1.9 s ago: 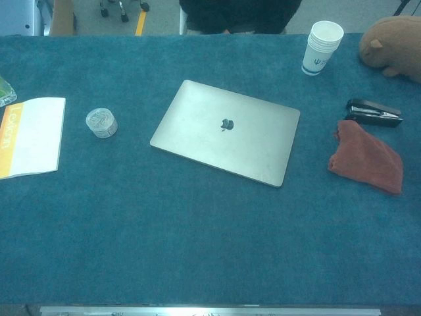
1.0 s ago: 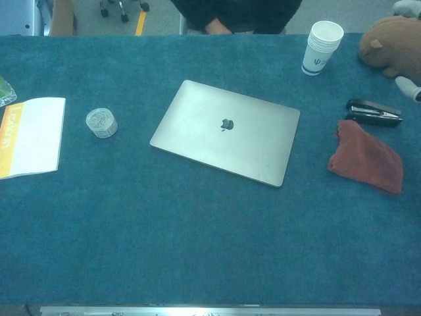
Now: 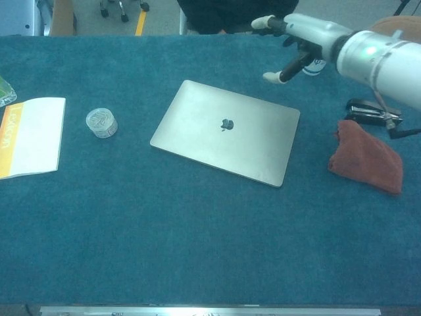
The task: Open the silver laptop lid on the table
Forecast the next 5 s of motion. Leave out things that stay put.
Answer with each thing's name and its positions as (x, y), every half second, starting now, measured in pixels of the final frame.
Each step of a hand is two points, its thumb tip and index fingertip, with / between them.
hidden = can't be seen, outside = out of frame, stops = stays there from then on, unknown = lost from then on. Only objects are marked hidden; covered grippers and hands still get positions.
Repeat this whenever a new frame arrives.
silver laptop: (226, 132) (226, 132) (226, 132) (226, 132) (226, 132) (222, 134) (219, 137) stops
right robot hand: (264, 76)/(253, 25) (214, 86)/(205, 43) (205, 97)/(200, 60) (201, 88)/(194, 65) (196, 86)/(188, 69) (187, 87)/(179, 70) (172, 91)/(163, 74) (166, 87)/(156, 69) (192, 91)/(176, 44) (245, 98)/(220, 36) (285, 117)/(254, 56)

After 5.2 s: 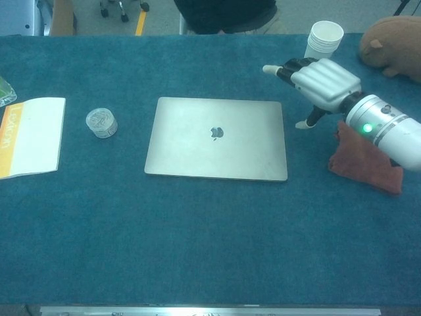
silver laptop: (217, 139) (217, 139) (217, 139) (217, 139) (216, 139) (204, 137) (190, 136) stops
right robot hand: (297, 126)/(264, 68) (292, 138)/(257, 85) (287, 142)/(254, 92) (288, 142)/(255, 94) (286, 142)/(254, 96) (273, 139)/(240, 95) (259, 137)/(227, 93) (242, 139)/(209, 89) (214, 154)/(178, 102) (186, 175)/(146, 129) (180, 177)/(142, 135)

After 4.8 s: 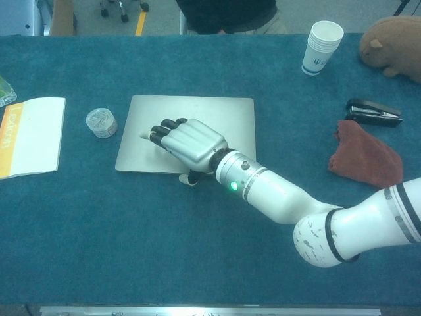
silver laptop: (188, 136) (188, 136) (187, 132) (185, 126) (184, 119) (184, 118) (186, 117) stops
right robot hand: (180, 178)/(141, 135) (180, 176)/(143, 136) (175, 168)/(140, 135) (170, 151)/(137, 121) (166, 128)/(130, 97) (168, 116)/(131, 85) (170, 107)/(132, 76) (170, 103)/(134, 72) (170, 101)/(132, 68) (172, 95)/(135, 63) (177, 91)/(139, 58)
left robot hand: outside outside outside outside outside outside (14, 180)/(60, 136) (43, 188)/(89, 149) (76, 190)/(126, 158) (101, 188)/(148, 160) (113, 183)/(158, 156)

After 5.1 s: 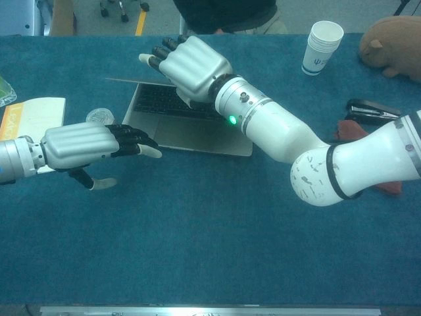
silver laptop: (189, 117) (189, 117) (189, 115) (189, 113) (187, 100) (189, 84) (193, 76) stops
right robot hand: (178, 90)/(140, 57) (178, 87)/(141, 54) (181, 84)/(143, 50) (182, 78)/(145, 44) (191, 55)/(156, 16) (210, 25)/(181, 0) (228, 6)/(203, 0) (240, 0)/(214, 0) (244, 0)/(226, 0) (338, 13)/(326, 0) outside
left robot hand: (116, 182)/(160, 155) (132, 178)/(174, 153) (133, 167)/(171, 142) (130, 169)/(168, 144) (128, 169)/(166, 144) (128, 168)/(165, 144) (127, 167)/(164, 143) (127, 166)/(164, 142) (110, 149)/(149, 119) (41, 113)/(68, 67) outside

